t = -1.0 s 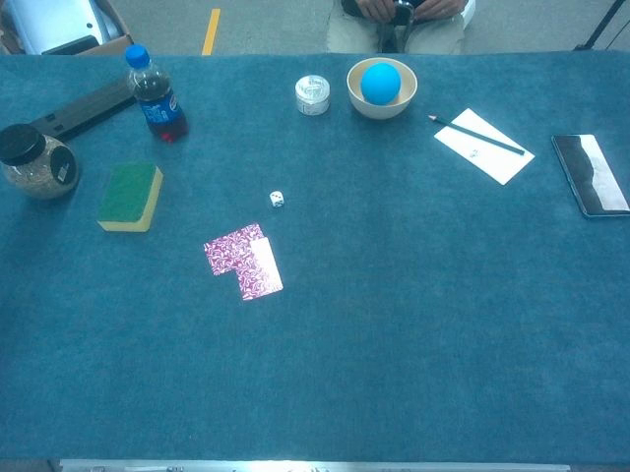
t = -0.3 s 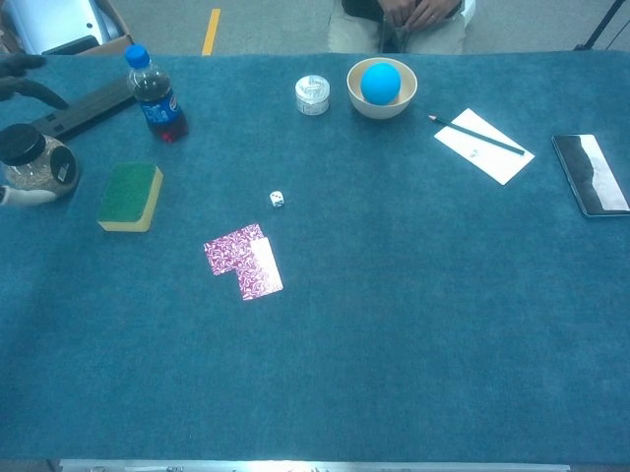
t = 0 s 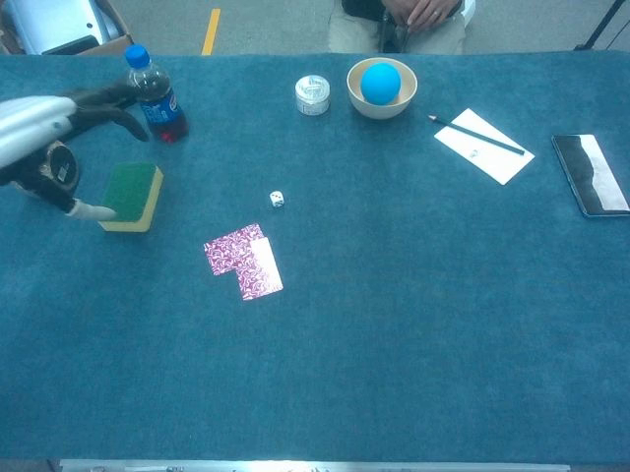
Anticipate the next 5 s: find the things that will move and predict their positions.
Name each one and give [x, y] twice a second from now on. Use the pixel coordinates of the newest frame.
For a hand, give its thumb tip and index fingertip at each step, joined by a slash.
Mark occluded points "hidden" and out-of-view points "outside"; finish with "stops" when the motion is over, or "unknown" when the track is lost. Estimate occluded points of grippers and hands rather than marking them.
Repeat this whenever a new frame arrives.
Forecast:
small white die: [277, 199] [277, 199] [277, 199] [277, 199] [277, 199] [273, 198] [258, 198] [249, 200] [249, 200] [246, 200] [229, 205]
robot hand: [115, 214]/[147, 139] [219, 220]/[229, 170] [285, 205]/[282, 177] [308, 206]/[296, 187] [305, 213]/[290, 199] [298, 212]/[282, 201] [281, 207]/[265, 196] [270, 205]/[255, 195] [282, 209]/[266, 199] [272, 208]/[256, 200] [251, 207]/[234, 200]
human hand on the left: [411, 14]/[406, 26] [415, 14]/[413, 27] [400, 37]/[397, 51] [396, 40]/[391, 52] [396, 41]/[392, 53] [398, 41]/[392, 53] [413, 43]/[410, 54] [434, 45]/[433, 55] [450, 47]/[450, 56] [418, 44]/[415, 55] [377, 43]/[373, 54]
human hand on the right: [414, 11]/[408, 25] [418, 12]/[412, 26] [400, 36]/[406, 50] [400, 41]/[402, 52] [400, 42]/[405, 52] [403, 42]/[402, 53] [419, 43]/[419, 53] [440, 44]/[441, 54] [456, 45]/[457, 55] [426, 43]/[428, 54] [385, 42]/[389, 53]

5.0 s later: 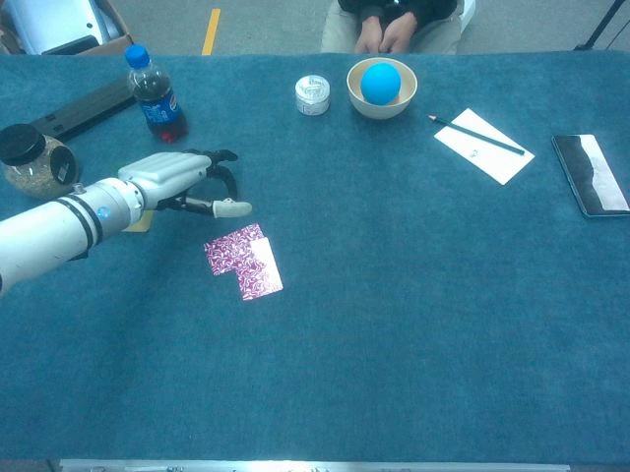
small white die: [229, 205] hidden [227, 205] [227, 205] [222, 204] [213, 203] [201, 205] hidden [202, 205] stops
robot hand: [251, 207]/[234, 200] [253, 202]/[237, 193] [248, 206]/[231, 199] [254, 211]/[237, 201] [248, 215]/[231, 208] [236, 209]/[220, 202] [220, 208]/[205, 200] [195, 194]/[187, 163] [140, 172]/[152, 87] [21, 176]/[16, 85] outside
human hand on the left: [377, 43]/[373, 54] [349, 42]/[345, 53] [319, 41]/[315, 53] [329, 41]/[325, 53] [337, 41]/[334, 53] [353, 42]/[349, 53] [381, 43]/[377, 54] [387, 42]/[383, 53] [387, 42]/[383, 53] [407, 25]/[412, 35] [419, 20]/[425, 29]
human hand on the right: [385, 42]/[389, 53] [355, 41]/[359, 53] [325, 40]/[329, 52] [336, 41]/[341, 53] [343, 41]/[347, 53] [358, 42]/[362, 53] [388, 43]/[393, 53] [394, 43]/[400, 53] [394, 43]/[400, 53] outside outside

